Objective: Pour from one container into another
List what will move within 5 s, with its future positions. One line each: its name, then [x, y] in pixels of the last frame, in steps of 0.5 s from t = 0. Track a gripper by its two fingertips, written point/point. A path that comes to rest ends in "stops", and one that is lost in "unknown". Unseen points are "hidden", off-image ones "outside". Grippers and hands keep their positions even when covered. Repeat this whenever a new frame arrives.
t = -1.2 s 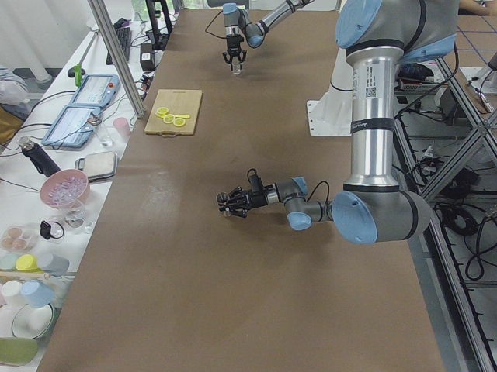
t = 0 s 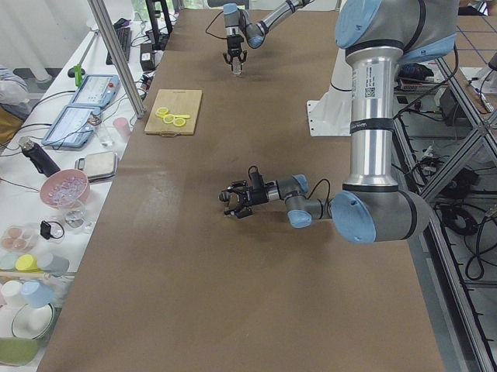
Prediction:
robot's left gripper: [224, 212]/[222, 194] [231, 207]/[229, 188] [236, 193]/[235, 175] [241, 168]/[240, 151] [244, 152]/[245, 137] [234, 154]/[236, 138] [213, 180]/[212, 161] [195, 201]/[189, 181] [193, 217]/[182, 198] [207, 234]/[193, 214] [216, 249]/[207, 226]
robot's right gripper: [242, 72]/[234, 73] [243, 72]/[233, 73] [245, 71]/[231, 72] [243, 70]/[228, 72] [236, 69]/[221, 69] [214, 52]/[201, 47] [205, 30]/[196, 22] [211, 18]/[205, 10] [218, 6]/outside [231, 2]/outside [237, 2]/outside

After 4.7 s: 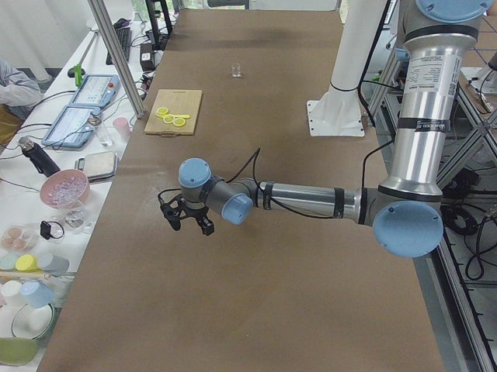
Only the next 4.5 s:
robot's left gripper: [213, 242]/[201, 221] [215, 254]/[211, 230] [204, 284]/[216, 258] [231, 291]/[236, 263] [253, 285]/[252, 256] [253, 281]/[252, 252] [253, 282]/[251, 252] [244, 284]/[246, 255] stops

